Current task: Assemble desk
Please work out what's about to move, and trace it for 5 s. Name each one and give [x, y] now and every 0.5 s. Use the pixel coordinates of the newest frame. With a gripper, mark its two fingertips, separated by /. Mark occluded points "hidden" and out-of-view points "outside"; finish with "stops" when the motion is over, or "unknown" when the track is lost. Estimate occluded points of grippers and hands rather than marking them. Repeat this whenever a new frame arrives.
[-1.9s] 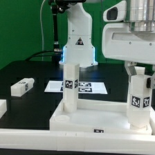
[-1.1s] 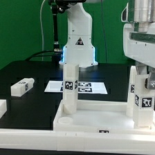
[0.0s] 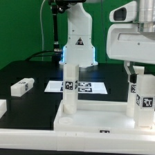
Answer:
gripper: [137, 83]/outside [134, 84]/outside [132, 85]/outside [140, 86]/outside [140, 85]/[154, 86] [139, 86]/[154, 88] [140, 85]/[152, 88] [142, 85]/[150, 89] [137, 84]/outside [135, 84]/outside [132, 85]/outside

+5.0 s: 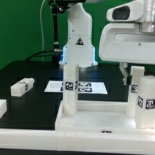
gripper: [132, 85]/outside [131, 86]/outside [140, 86]/outside [140, 86]/outside [141, 86]/outside [145, 86]/[154, 90] [148, 86]/[151, 90] [144, 85]/outside [139, 85]/outside [136, 85]/outside [135, 86]/outside

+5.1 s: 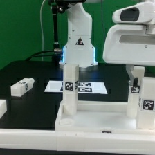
white desk leg: [147, 104] [148, 104] [147, 104] [146, 104] [143, 104] [143, 104] [144, 104] [144, 104] [144, 104] [144, 104] [142, 104]
white desk top: [106, 120] [106, 120] [106, 120] [106, 120] [104, 119] [103, 119] [103, 119] [104, 119] [104, 119] [104, 119] [102, 118]
gripper: [138, 87]/outside [144, 87]/outside [143, 88]/outside [143, 87]/outside [143, 87]/[152, 90] [142, 86]/[154, 92] [134, 86]/outside [132, 87]/outside [130, 88]/outside [131, 89]/outside [137, 89]/[151, 89]

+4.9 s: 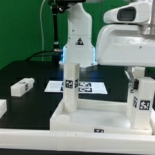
white desk leg: [143, 104] [139, 104] [132, 104] stops
white desk top: [102, 118] [100, 116] [97, 115] [96, 116] stops
gripper: [137, 89]/[152, 89] [137, 88]/[152, 90] [124, 86]/[138, 89] [114, 80]/[141, 85] [78, 60]/[106, 63] [73, 62]/[101, 65] [25, 68]/[49, 71] [20, 69]/[42, 73] outside/[17, 73] [2, 73]/[21, 77] [5, 74]/[22, 78]

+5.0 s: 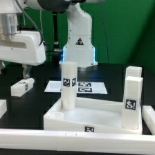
white desk leg: [23, 87] [23, 87] [23, 87] [23, 87] [23, 87] [23, 87] [22, 87] [22, 85] [24, 77] [23, 76] [24, 71]
gripper: [5, 74]/[22, 78] [5, 76]/[25, 78] [6, 78]/[26, 80] [6, 82]/[25, 84] [7, 85]/[26, 88] [9, 85]/[27, 88] [7, 87]/[23, 90] [10, 87]/[19, 89] [12, 74]/[21, 75] [11, 75]/[20, 76] [14, 64]/[24, 65]

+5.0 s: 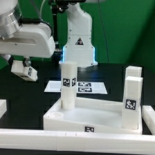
white desk leg: [24, 71] [23, 72] [27, 71] [33, 71] [43, 70] [49, 72] [52, 76] [54, 80] [55, 85] [56, 87] [57, 89]
gripper: [14, 64]/[24, 65] [14, 60]/[25, 61] [11, 56]/[23, 57] [28, 50]/[41, 51] [37, 49]/[51, 50] [38, 48]/[52, 49] [54, 52]/[68, 53] [49, 56]/[63, 57] [49, 60]/[63, 62] [51, 63]/[65, 65] [52, 65]/[66, 66]

